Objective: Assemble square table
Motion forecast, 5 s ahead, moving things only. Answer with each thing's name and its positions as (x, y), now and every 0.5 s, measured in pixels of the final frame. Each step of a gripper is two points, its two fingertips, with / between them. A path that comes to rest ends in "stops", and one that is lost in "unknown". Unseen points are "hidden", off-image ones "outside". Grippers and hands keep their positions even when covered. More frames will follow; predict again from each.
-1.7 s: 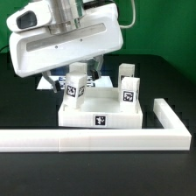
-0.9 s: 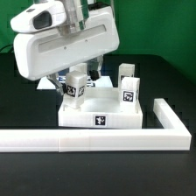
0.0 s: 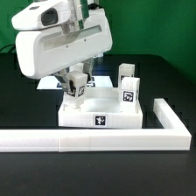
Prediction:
white table leg: (75, 91) (76, 91) (79, 91) (85, 92) (90, 94) (92, 95) (91, 95) (91, 95) (91, 95) (93, 95) (93, 95)
white square tabletop: (101, 108) (103, 107) (108, 108) (117, 108) (122, 109) (122, 111) stops
white table leg: (130, 95) (132, 95) (137, 96) (146, 96) (152, 96) (153, 98) stops
white table leg: (126, 83) (128, 83) (135, 83) (142, 83) (140, 83) (141, 85) stops
white table leg: (78, 82) (80, 82) (87, 82) (94, 82) (91, 83) (92, 85) stops
gripper: (69, 89)/(83, 83) (69, 89)/(80, 84) (69, 90)/(83, 86) (75, 90)/(89, 88) (83, 90)/(96, 89) (87, 91)/(97, 90) (76, 92)/(105, 89) (78, 92)/(112, 87) (80, 93)/(112, 86) (84, 92)/(113, 86) (87, 91)/(100, 88)

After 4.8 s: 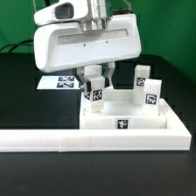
white table leg: (94, 95) (93, 95) (92, 96) (91, 96) (91, 97) (90, 97) (90, 97) (90, 97) (90, 97) (90, 97) (93, 97)
gripper: (88, 90)/(102, 87) (87, 91)/(101, 88) (84, 90)/(100, 89) (81, 90)/(94, 90) (83, 90)/(92, 90) (78, 90)/(96, 90) (70, 92)/(101, 91) (74, 93)/(109, 90) (71, 93)/(104, 89) (78, 92)/(97, 90) (81, 92)/(97, 90)

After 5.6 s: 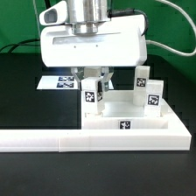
gripper: (86, 90)/(99, 91) (90, 90)/(98, 92) (86, 89)/(105, 92) (76, 91)/(108, 90) (78, 91)/(112, 89) (77, 92)/(110, 89) (85, 92)/(100, 90) (85, 91)/(101, 91) (87, 91)/(99, 91) (93, 90)/(99, 92) (89, 89)/(108, 93)

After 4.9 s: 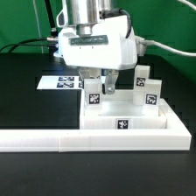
gripper: (90, 89)/(105, 92) (83, 90)/(112, 92) (80, 92)/(113, 91) (77, 93)/(110, 89) (86, 92)/(101, 90) (86, 92)/(101, 91) (90, 90)/(102, 92) (92, 90)/(100, 92) (90, 89)/(104, 93) (81, 90)/(113, 92) (80, 91)/(114, 89)

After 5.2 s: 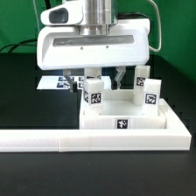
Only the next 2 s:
white table leg: (93, 97) (92, 97) (91, 97) (90, 97) (81, 97)
white square tabletop: (122, 111) (121, 110) (121, 110) (120, 110) (112, 111)
white table leg: (151, 98) (151, 97) (150, 97) (150, 96) (141, 100)
gripper: (77, 91)/(111, 89) (81, 91)/(104, 89) (85, 90)/(100, 89) (83, 90)/(98, 90) (74, 89)/(88, 90)

